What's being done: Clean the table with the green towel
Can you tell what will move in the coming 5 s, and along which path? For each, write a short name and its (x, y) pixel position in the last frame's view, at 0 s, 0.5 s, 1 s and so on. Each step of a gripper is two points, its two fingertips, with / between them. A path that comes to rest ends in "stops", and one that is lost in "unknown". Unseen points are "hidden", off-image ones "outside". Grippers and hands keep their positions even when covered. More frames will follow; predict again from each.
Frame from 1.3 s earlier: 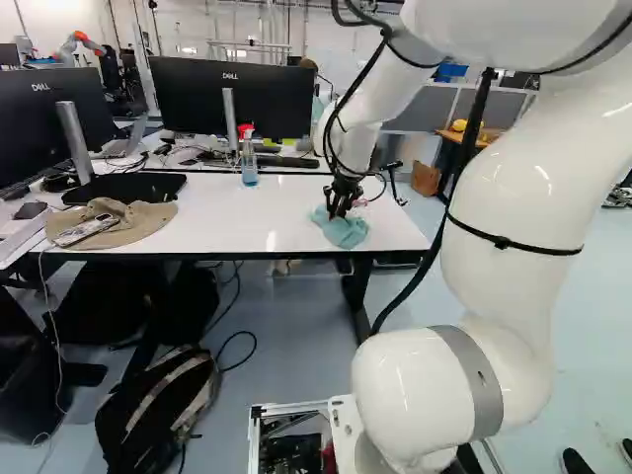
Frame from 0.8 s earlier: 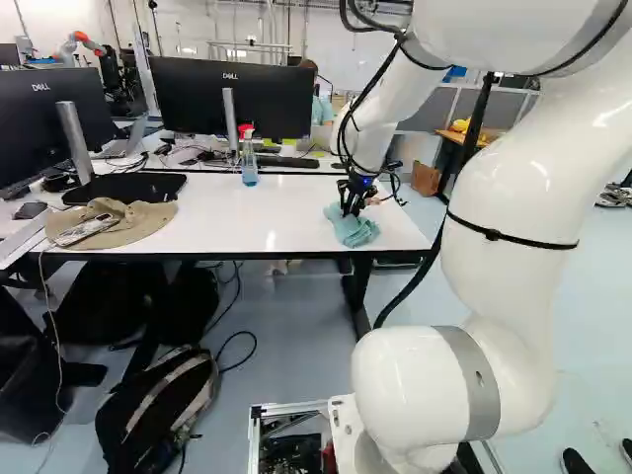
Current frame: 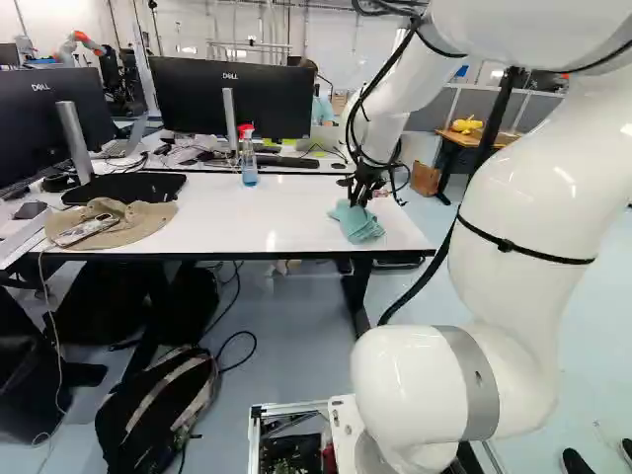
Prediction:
green towel: (357, 221) (357, 220) (359, 223) (361, 223) (375, 223) (388, 222) (399, 225) (398, 230) stops
robot's right gripper: (352, 210)/(356, 210) (355, 207)/(359, 207) (356, 210)/(361, 210) (359, 210)/(363, 210) (373, 210)/(377, 210) (387, 210)/(392, 210) (399, 210)/(403, 210) (387, 206)/(417, 211) (382, 203)/(423, 210) (381, 203)/(422, 210) (375, 204)/(416, 210)

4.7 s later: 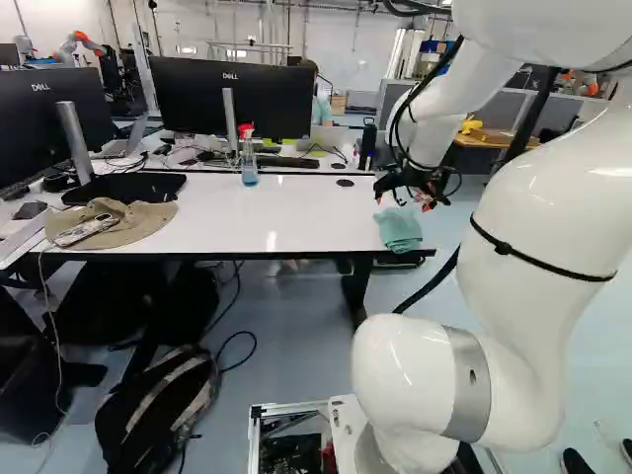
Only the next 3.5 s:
robot's right gripper: (379, 203)/(420, 210) (372, 204)/(413, 210) (362, 206)/(402, 211) (349, 208)/(389, 211) (338, 211)/(378, 213) (330, 214)/(372, 214) (326, 216)/(368, 216) (324, 217)/(367, 216)

